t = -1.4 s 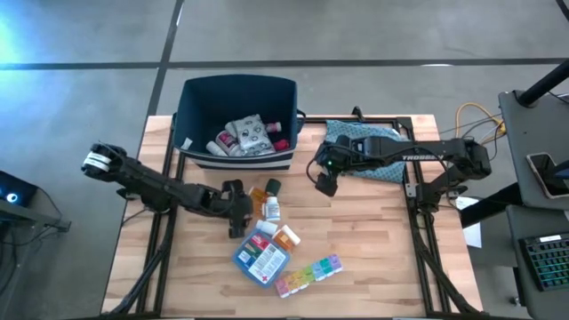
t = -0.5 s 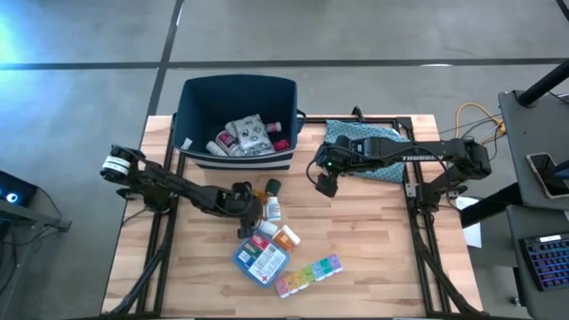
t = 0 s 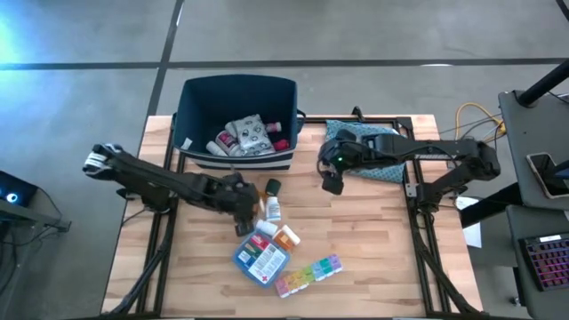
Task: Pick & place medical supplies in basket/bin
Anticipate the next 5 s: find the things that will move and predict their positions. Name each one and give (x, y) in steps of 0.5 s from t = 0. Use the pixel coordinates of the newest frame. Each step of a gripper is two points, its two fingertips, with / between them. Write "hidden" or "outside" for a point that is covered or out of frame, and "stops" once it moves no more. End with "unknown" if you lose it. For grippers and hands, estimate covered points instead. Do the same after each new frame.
brown bottle with white cap: (254, 204) (240, 174) (226, 143) (215, 124) stops
white labelled tube: (273, 209) (273, 209) (273, 209) (273, 209) (273, 209) (273, 209) (273, 209) hidden hidden (268, 115) (276, 130)
white pill bottle: (266, 228) (266, 228) (266, 228) (266, 228) (266, 228) (266, 228) (266, 228) (265, 228) (265, 227) (267, 220) (271, 213)
robot's left gripper: (254, 201)/(256, 211) (246, 130)/(253, 138) (224, 98)/(238, 113) (213, 134)/(226, 147) (199, 153)/(209, 169) (191, 153)/(194, 173) (184, 157)/(185, 176) (180, 154)/(181, 174) (184, 155)/(185, 175) (200, 163)/(203, 180) (229, 180)/(232, 200)
robot's right gripper: (320, 172)/(325, 156) (317, 162)/(322, 147) (312, 176)/(317, 159) (289, 196)/(298, 185) (271, 202)/(282, 194) (278, 201)/(292, 200) (266, 210)/(280, 210) (267, 216)/(278, 213) (256, 200)/(267, 195) (260, 122)/(273, 116) (276, 118)/(285, 98)

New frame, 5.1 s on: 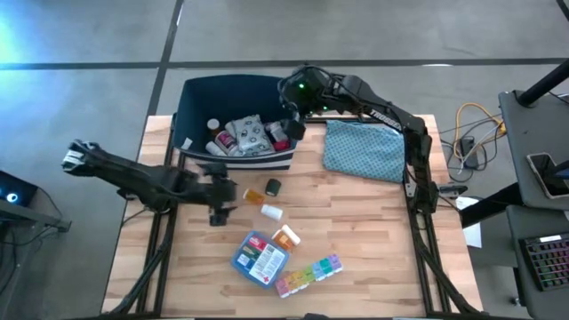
amber pill bottle: (252, 196) hidden hidden hidden (260, 171) (249, 140) (236, 125) (226, 132) (215, 140) stops
white pill bottle: (271, 212) (270, 214) (269, 217) stops
robot's left gripper: (236, 185)/(237, 205) (259, 189)/(255, 207) (259, 193)/(254, 209) (254, 194)/(252, 204) (250, 184)/(249, 194) (244, 125)/(247, 137) (232, 113)/(236, 129) (201, 108)/(212, 126) (188, 123)/(199, 139) stops
robot's right gripper: (281, 121)/(288, 101) (302, 116)/(309, 96) (311, 117)/(320, 98) (310, 115)/(320, 97) (309, 114)/(319, 95) (305, 111)/(313, 91) (308, 136)/(315, 118) (302, 179)/(304, 160) (291, 204)/(292, 185) (281, 202)/(270, 186) (274, 195)/(263, 181)

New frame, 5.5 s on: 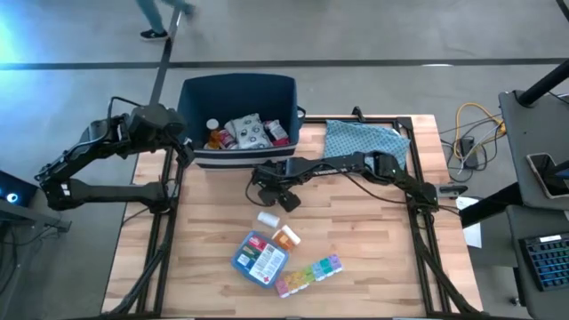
dark green bandage roll: hidden hidden hidden hidden (266, 119) (262, 111) hidden hidden hidden hidden (277, 135)
robot's left gripper: (187, 125)/(198, 142) (187, 126)/(199, 141) (187, 126)/(199, 141) (185, 126)/(196, 142) (181, 126)/(192, 143) (177, 130)/(187, 146) (176, 132)/(187, 145) (176, 133)/(188, 144) (175, 133)/(187, 145) stops
robot's right gripper: (279, 195)/(270, 182) (280, 189)/(276, 179) (273, 196)/(272, 186) (277, 179)/(280, 167) (255, 111)/(263, 107) (258, 121)/(268, 110) (261, 128)/(272, 110) (266, 143)/(273, 123) (274, 150)/(277, 130) (293, 202)/(286, 186) (285, 227)/(282, 210)

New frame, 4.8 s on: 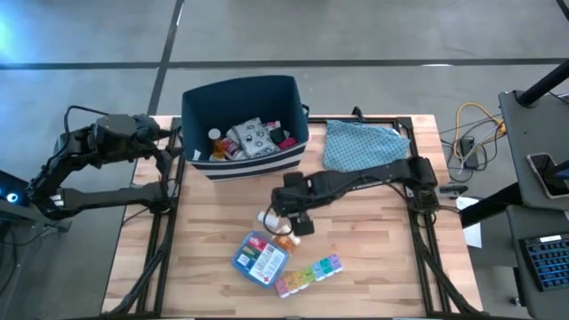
orange pill bottle: (283, 240) hidden hidden hidden hidden (285, 244) (285, 244) (282, 250) stops
robot's right gripper: (291, 217)/(288, 200) (276, 233)/(275, 216) (272, 235)/(274, 218) (273, 228)/(278, 212) (271, 224)/(278, 209) (272, 226)/(277, 211) (271, 225)/(276, 209) (268, 230)/(270, 214) (270, 228)/(271, 213) (271, 226)/(272, 213) (269, 217)/(271, 208)

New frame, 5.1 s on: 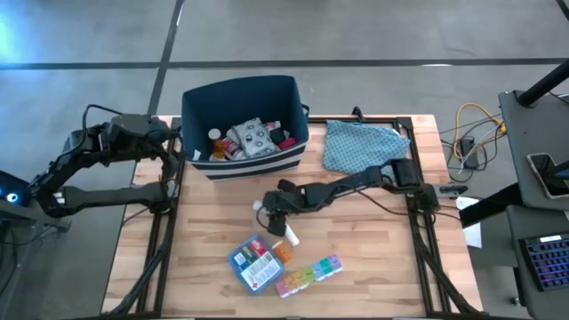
white pill bottle: (264, 207) (260, 182) (252, 152) (250, 136) (251, 132) (256, 142) stops
robot's left gripper: (182, 137)/(192, 152) (183, 137)/(193, 152) (183, 137)/(193, 152) (184, 137)/(194, 152) (186, 137)/(196, 152) (182, 131)/(193, 145) (188, 127)/(197, 138) (215, 142)/(221, 155) (224, 174)/(230, 190) (208, 177)/(210, 195) (193, 170)/(194, 189)
robot's right gripper: (267, 214)/(270, 205) (266, 188)/(266, 177) (258, 164)/(259, 153) (253, 140)/(256, 131) (254, 139)/(257, 129) (253, 131)/(259, 113) (274, 145)/(276, 126) (303, 187)/(300, 168) (303, 233)/(303, 214) (288, 240)/(297, 226) (289, 236)/(300, 226)

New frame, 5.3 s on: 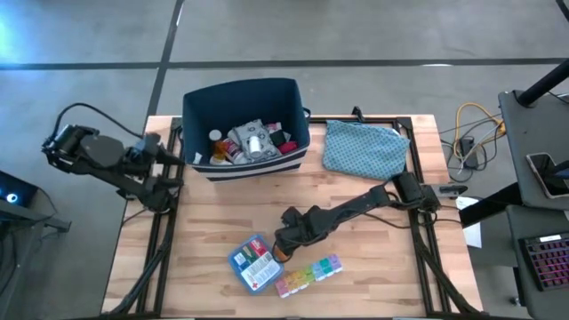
slim white tube: hidden (268, 220) (257, 158) (263, 133) (272, 129) (274, 125) (274, 125) (274, 125) hidden hidden hidden
orange pill bottle: (282, 252) (282, 252) (282, 252) (282, 252) (282, 252) hidden hidden hidden hidden hidden (248, 140)
robot's left gripper: (187, 166)/(187, 184) (181, 164)/(180, 182) (174, 161)/(173, 180) (173, 161)/(172, 180) (177, 165)/(176, 184) stops
robot's right gripper: (291, 234)/(299, 227) (278, 228)/(279, 227) (248, 166)/(249, 165) (252, 119)/(260, 116) (254, 173)/(266, 159) (276, 249)/(290, 238) (278, 252)/(291, 243) (283, 249)/(296, 240) (288, 250)/(299, 243) (274, 246)/(279, 242) (241, 151)/(247, 147)

